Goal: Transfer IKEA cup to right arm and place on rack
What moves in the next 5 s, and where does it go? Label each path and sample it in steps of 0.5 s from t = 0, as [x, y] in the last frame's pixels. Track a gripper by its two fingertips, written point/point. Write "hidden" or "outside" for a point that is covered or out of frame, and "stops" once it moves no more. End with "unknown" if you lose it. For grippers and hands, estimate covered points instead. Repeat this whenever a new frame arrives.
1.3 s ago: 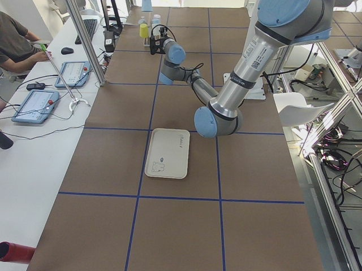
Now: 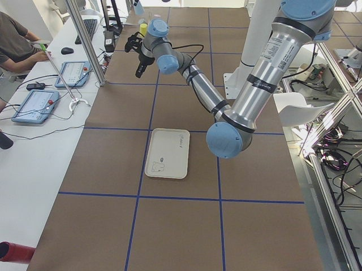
light blue cup: [139, 8] [140, 10] [142, 13] [143, 16] [143, 20] stops
robot's left gripper: [138, 77]/[143, 69] [139, 78]/[144, 71] [140, 78]/[144, 70] [140, 77]/[145, 69] [141, 76]/[145, 68] [139, 77]/[144, 69] [131, 97]/[138, 91] [126, 131]/[135, 123] [124, 155]/[138, 141] [133, 157]/[146, 142] [134, 155]/[147, 140]
robot's right gripper: [135, 7]/[138, 4] [137, 9]/[139, 6] [139, 11]/[140, 8] [140, 13]/[142, 10] [141, 16]/[143, 12] [141, 16]/[143, 11] [152, 10]/[153, 7] [164, 8]/[163, 4] [173, 5]/[172, 1] [176, 3]/outside [178, 3]/outside

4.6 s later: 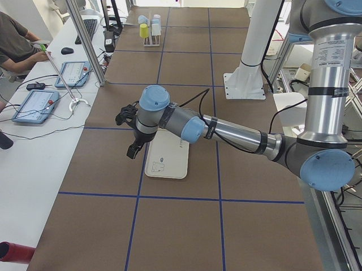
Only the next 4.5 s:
robot's left gripper: [133, 156]/[146, 141] [134, 156]/[147, 141] [135, 170]/[147, 154] [143, 176]/[153, 158] [144, 177]/[154, 157] [144, 173]/[151, 153] [141, 179]/[148, 160] [141, 179]/[148, 160] [141, 176]/[149, 156] [141, 173]/[148, 154]

